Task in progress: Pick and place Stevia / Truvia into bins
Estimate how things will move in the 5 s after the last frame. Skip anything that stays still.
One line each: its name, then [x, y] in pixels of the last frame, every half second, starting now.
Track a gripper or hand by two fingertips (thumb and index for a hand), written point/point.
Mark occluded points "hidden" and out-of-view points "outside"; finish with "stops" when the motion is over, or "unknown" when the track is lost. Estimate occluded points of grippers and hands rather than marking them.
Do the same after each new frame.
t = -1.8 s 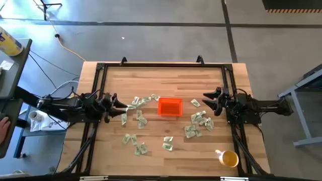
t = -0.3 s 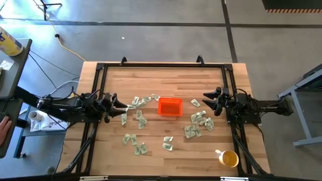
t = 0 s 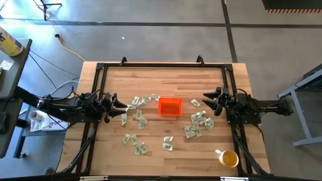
human hand: outside outside [0, 123]/[3, 116] [0, 119]/[5, 114] [0, 119]/[5, 113] [0, 119]/[5, 113] [0, 119]/[5, 113] [0, 119]/[6, 113] [0, 119]/[6, 113] [0, 124]/[5, 119] [0, 130]/[5, 125]

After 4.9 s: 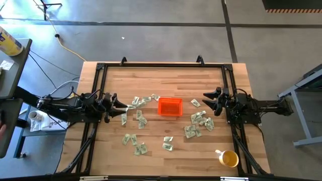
robot's left gripper: [127, 107]/[126, 112] [127, 107]/[126, 112] [127, 107]/[126, 112] [127, 107]/[126, 112] [127, 107]/[125, 110] [127, 99]/[126, 100] [121, 86]/[121, 85] [123, 89]/[123, 89] [124, 91]/[125, 91] stops
robot's right gripper: [202, 100]/[203, 94] [202, 100]/[203, 94] [202, 100]/[203, 94] [202, 100]/[203, 94] [202, 100]/[203, 94] [210, 84]/[211, 82] [218, 76]/[217, 77] [214, 76]/[214, 78] [199, 94]/[206, 94] [195, 106]/[202, 103] [195, 105]/[200, 101]

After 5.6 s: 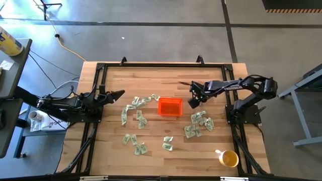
robot's left gripper: [124, 91]/[125, 91] [124, 90]/[124, 91] [124, 90]/[124, 91] [124, 91]/[125, 92] [125, 93]/[126, 94] [141, 87]/[143, 91] [156, 89]/[156, 94] [156, 94]/[155, 99] [156, 94]/[156, 99] [154, 94]/[154, 94] [163, 91]/[163, 91]
robot's right gripper: [196, 102]/[202, 99] [198, 101]/[200, 100] [181, 99]/[181, 99] [167, 109]/[168, 107] [168, 99]/[172, 91] [184, 97]/[187, 89] [193, 92]/[196, 85] [192, 95]/[195, 88] [191, 95]/[195, 88] stops

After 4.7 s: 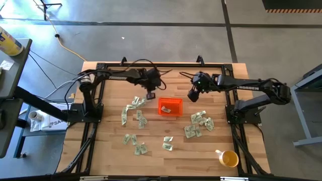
robot's left gripper: [155, 88]/[155, 88] [166, 99]/[166, 100] [167, 108]/[167, 109] [167, 105]/[167, 109] [159, 93]/[160, 100] [146, 89]/[147, 94] [147, 90]/[148, 95] [146, 86]/[147, 91] stops
robot's right gripper: [189, 91]/[194, 85] [194, 96]/[199, 91] [196, 104]/[201, 98] [196, 106]/[200, 100] [192, 101]/[196, 95] [192, 102]/[194, 95] [190, 98]/[192, 91] [187, 96]/[189, 89] stops

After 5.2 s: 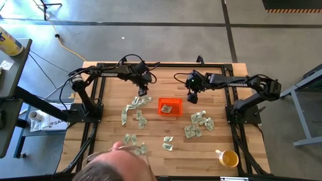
robot's left gripper: [148, 85]/[149, 90] [145, 88]/[147, 92] [145, 100]/[146, 105] [145, 97]/[147, 102] [149, 97]/[148, 102] [149, 99]/[149, 104] [148, 99]/[148, 104] [149, 99]/[149, 104] [148, 96]/[148, 101] [144, 94]/[145, 100] [143, 95]/[144, 101]
robot's right gripper: [187, 94]/[189, 87] [189, 95]/[192, 88] [191, 100]/[193, 93] [189, 99]/[191, 92] [189, 97]/[192, 90] stops

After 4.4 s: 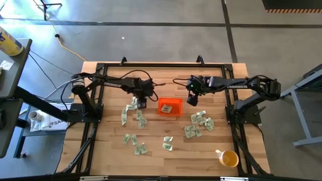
robot's left gripper: [145, 95]/[145, 101] [143, 95]/[144, 101] [143, 94]/[144, 98] [144, 92]/[144, 93] [157, 94]/[157, 94] [169, 106]/[169, 107] [161, 102]/[162, 109] [135, 97]/[140, 101] [131, 99]/[138, 102] [131, 100]/[135, 101] [144, 89]/[144, 89]
robot's right gripper: [189, 96]/[192, 89] [189, 96]/[192, 89] [189, 96]/[192, 89] [189, 96]/[193, 90] [193, 99]/[196, 91] [196, 107]/[199, 99] [194, 109]/[198, 101] [191, 99]/[196, 93] [192, 94]/[198, 89] [190, 97]/[195, 91] [190, 90]/[195, 84]

